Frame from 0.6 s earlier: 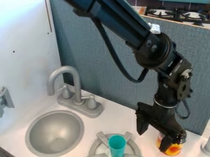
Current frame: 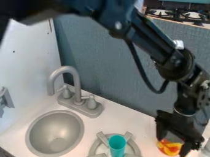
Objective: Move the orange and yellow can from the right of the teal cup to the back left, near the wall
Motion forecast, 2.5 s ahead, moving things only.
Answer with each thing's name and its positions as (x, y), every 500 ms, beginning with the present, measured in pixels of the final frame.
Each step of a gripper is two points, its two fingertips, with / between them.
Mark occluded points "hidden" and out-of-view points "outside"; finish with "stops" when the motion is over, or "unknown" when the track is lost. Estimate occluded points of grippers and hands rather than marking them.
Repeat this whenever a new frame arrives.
orange and yellow can: (170, 139) (170, 139) (170, 139) (167, 137) (150, 126) (146, 124)
black robot gripper: (160, 140)/(182, 156) (169, 143)/(191, 156) (178, 145)/(201, 156) (179, 145)/(202, 156) (148, 138)/(168, 151) (138, 131)/(157, 142)

